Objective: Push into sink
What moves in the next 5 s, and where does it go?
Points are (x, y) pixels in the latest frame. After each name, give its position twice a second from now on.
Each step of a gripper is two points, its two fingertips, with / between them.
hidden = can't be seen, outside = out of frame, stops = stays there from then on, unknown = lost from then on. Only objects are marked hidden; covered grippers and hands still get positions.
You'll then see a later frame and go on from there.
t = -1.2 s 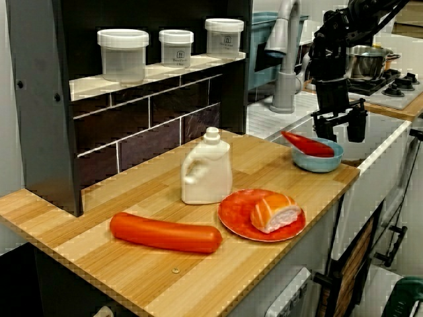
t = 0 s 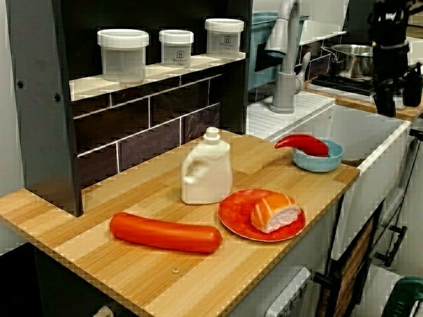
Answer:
black robot gripper: (387, 115)/(412, 105) (367, 125)/(391, 115) (346, 134)/(369, 126) (327, 139)/(350, 130) (316, 124)/(338, 112) (299, 129)/(322, 117) (282, 134)/(306, 121) (268, 149)/(292, 136) (268, 163)/(293, 149) (271, 175)/(297, 161) (276, 181)/(302, 167)

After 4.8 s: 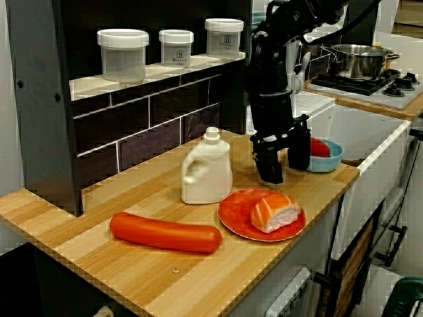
blue bowl: (317, 156) (322, 153) (326, 150) hidden hidden hidden hidden hidden hidden hidden hidden
red chili pepper: (306, 147) (311, 144) (316, 142) hidden hidden hidden hidden hidden hidden hidden hidden
black robot gripper: (273, 182)/(299, 168) (282, 180)/(305, 166) (290, 179)/(311, 164) (315, 165)/(336, 152) (340, 151)/(362, 140) stops

